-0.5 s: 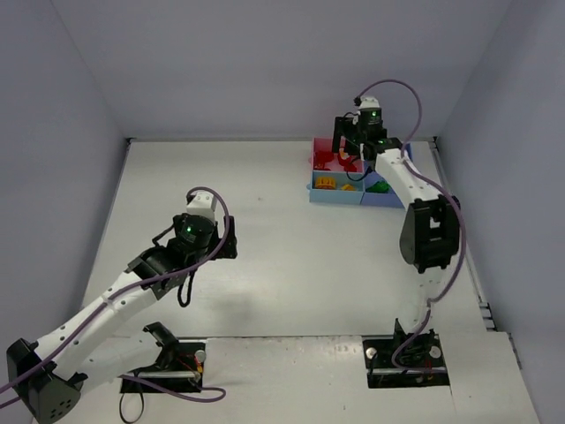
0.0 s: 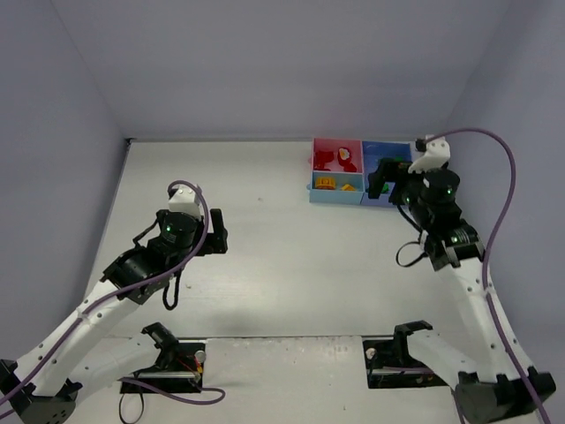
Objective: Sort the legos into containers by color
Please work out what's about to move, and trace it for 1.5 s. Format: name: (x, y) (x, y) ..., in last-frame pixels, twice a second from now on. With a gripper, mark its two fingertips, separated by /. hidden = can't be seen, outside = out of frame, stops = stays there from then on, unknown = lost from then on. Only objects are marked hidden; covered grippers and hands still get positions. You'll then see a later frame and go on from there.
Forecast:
robot's left gripper: (194, 231)/(225, 231) (182, 228)/(214, 226) (183, 231)/(215, 230) (186, 233)/(218, 232)
robot's right gripper: (370, 175)/(403, 176) (381, 212)/(415, 214) (376, 214)/(408, 218) (377, 215)/(410, 220)

